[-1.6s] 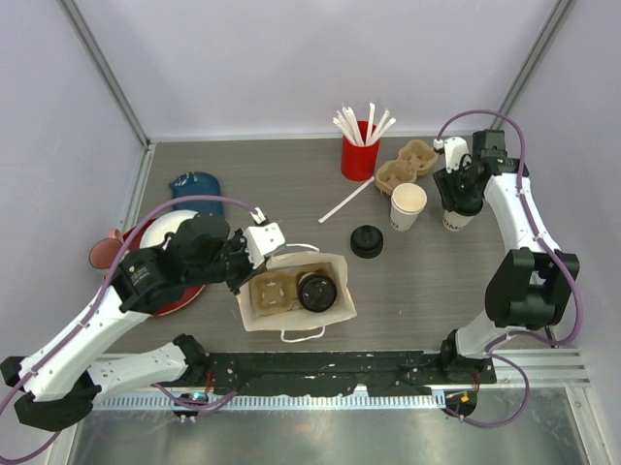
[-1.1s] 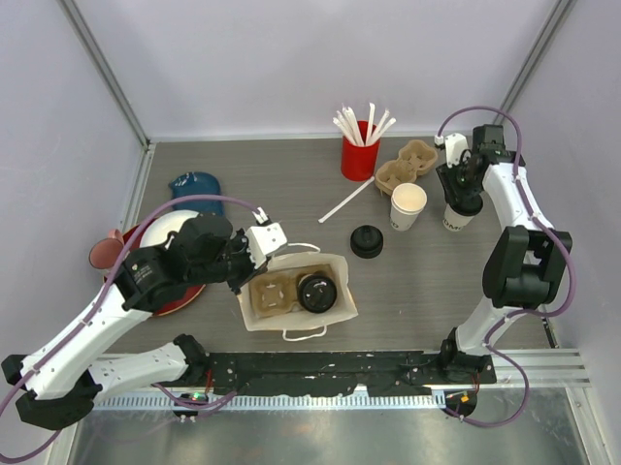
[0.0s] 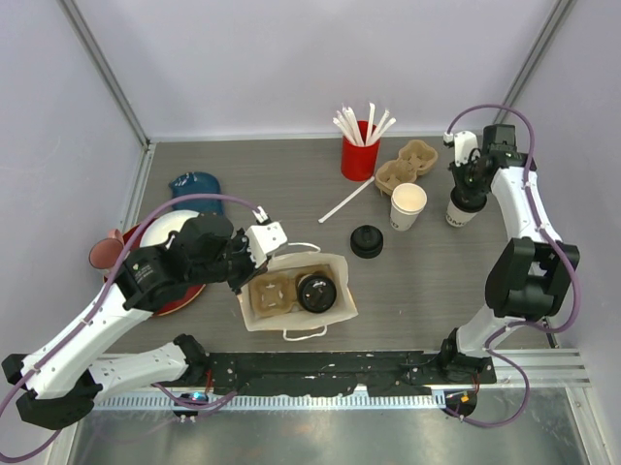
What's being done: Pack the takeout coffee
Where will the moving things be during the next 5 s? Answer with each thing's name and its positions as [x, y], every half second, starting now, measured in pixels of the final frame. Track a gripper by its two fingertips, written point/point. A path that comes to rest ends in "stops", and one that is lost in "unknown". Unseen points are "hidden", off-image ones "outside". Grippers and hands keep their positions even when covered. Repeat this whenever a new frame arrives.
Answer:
white coffee cup with black lid: [466, 206] [423, 178] [374, 187] [334, 230] [332, 243] [342, 236] [320, 247] [296, 282] [296, 283] [284, 282] [284, 286]
brown paper bag: [296, 292] [302, 285] [305, 281] [305, 281] [305, 281] [305, 281] [307, 279] [308, 282] [303, 286] stops
robot's left gripper: [267, 268]/[267, 269] [272, 266]/[272, 266] [273, 264]/[273, 264] [273, 263]/[273, 264] [273, 263]/[273, 264] [274, 265]/[274, 265] [274, 262]/[274, 262] [276, 264]/[276, 264] [268, 258]/[276, 266] [248, 264]/[259, 272] [245, 269]/[256, 276]
robot's right gripper: [459, 197]/[460, 197] [454, 150]/[454, 150] [384, 185]/[385, 185] [348, 227]/[348, 226] [347, 239]/[347, 238] [368, 230]/[368, 229] [331, 242]/[331, 241] [298, 283]/[298, 282] [297, 286]/[297, 285] [283, 285]/[283, 284] [286, 296]/[286, 295]

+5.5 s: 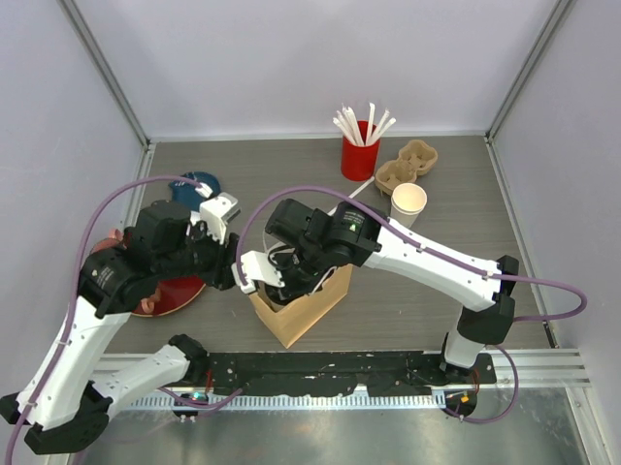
robot's left gripper: [240, 262]/[253, 271] [250, 273]/[251, 274] [254, 270]/[254, 271] [257, 270]/[257, 271] [257, 267]/[257, 268] [257, 266]/[257, 266] [257, 263]/[258, 263] [257, 264]/[257, 264] [262, 265]/[262, 265] stops
robot's right gripper: [288, 296]/[288, 295] [287, 295]/[287, 295] [278, 298]/[278, 298] [273, 305]/[273, 305] [277, 306]/[276, 305] [275, 302]/[274, 302] [276, 302]/[275, 302] [295, 310]/[295, 309] [290, 311]/[290, 311] [289, 315]/[289, 314] [292, 317]/[287, 302]

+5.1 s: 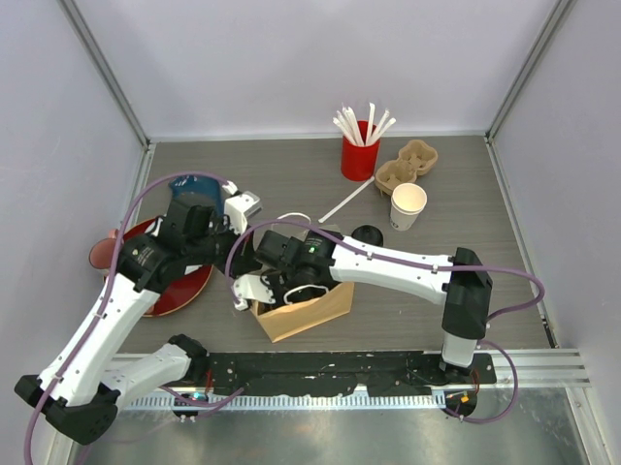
robot's right gripper: [292, 316]/[287, 300] [294, 314]/[287, 292] [296, 315]/[290, 292] [304, 307]/[299, 283] [294, 295]/[290, 269] [290, 273]/[294, 247] [298, 234]/[311, 211] [296, 177]/[315, 158] [328, 163]/[351, 155] [348, 157]/[370, 152] [360, 139]/[381, 137]

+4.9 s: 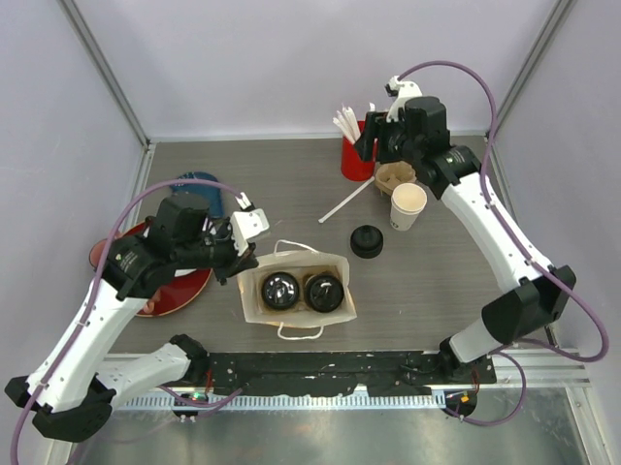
white wrapped straw: hidden [374, 141] [374, 141] [374, 141] [373, 142] [375, 137] [378, 133] [356, 182] [316, 240] [310, 266] [314, 268]
robot's left gripper: [258, 263]/[259, 263] [262, 259]/[262, 259] [261, 251]/[265, 257] [258, 249]/[263, 256] [257, 248]/[262, 256] [255, 244]/[262, 253] [256, 239]/[263, 248] [256, 237]/[264, 246] [257, 239]/[265, 248] [255, 240]/[263, 249] [248, 240]/[257, 249]
robot's right gripper: [357, 146]/[378, 144] [384, 107]/[398, 108] [385, 111]/[401, 117] [384, 117]/[397, 123] [386, 122]/[389, 123] [387, 123]/[387, 123] [418, 89]/[418, 89] [403, 153]/[403, 153] [331, 217]/[331, 217] [350, 151]/[373, 143] [385, 111]/[402, 118]

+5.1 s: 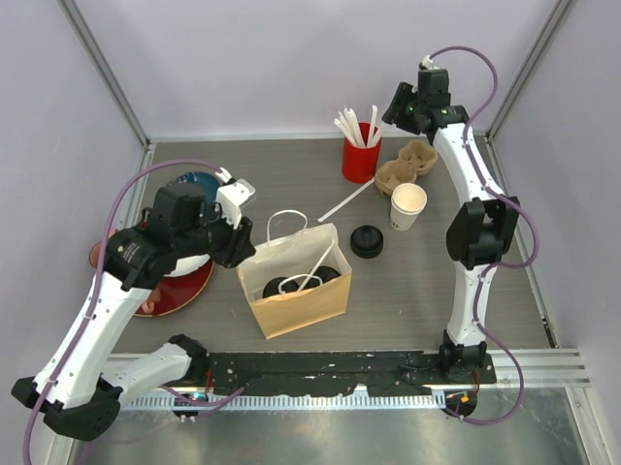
white wrapped straw: [375, 139] [375, 139] [375, 139] [379, 128] [380, 125] [365, 150] [312, 234] [320, 268] [324, 273] stops
robot's left gripper: [245, 240]/[255, 249] [242, 240]/[253, 248] [242, 239]/[253, 248] [242, 239]/[253, 248] [242, 239]/[252, 248] [242, 238]/[253, 247] [243, 236]/[254, 245] [240, 234]/[251, 243] [191, 208]/[214, 210] [161, 238]/[191, 226] [158, 249]/[192, 234]
robot's right gripper: [383, 118]/[398, 124] [385, 112]/[394, 116] [387, 125]/[387, 125] [391, 120]/[391, 120] [406, 84]/[406, 84] [404, 125]/[404, 125] [334, 207]/[334, 207] [324, 204]/[346, 193] [411, 132]/[440, 140] [466, 174]/[498, 189] [467, 198]/[499, 213]

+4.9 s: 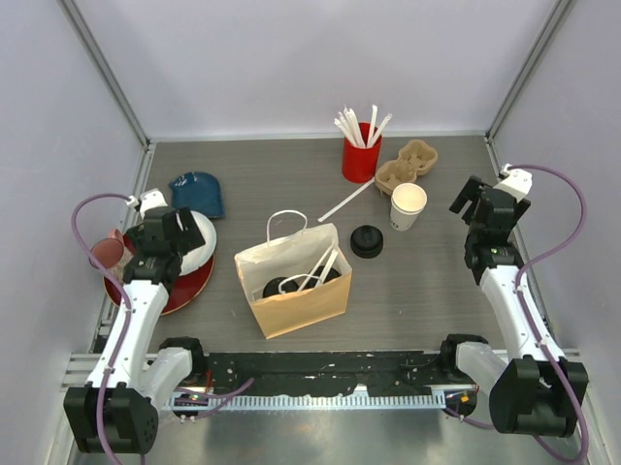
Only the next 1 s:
robot's left gripper: [157, 248]/[190, 233] [164, 252]/[197, 236] [172, 255]/[203, 238]
robot's right gripper: [467, 196]/[499, 211] [467, 209]/[499, 225] [468, 209]/[499, 225]

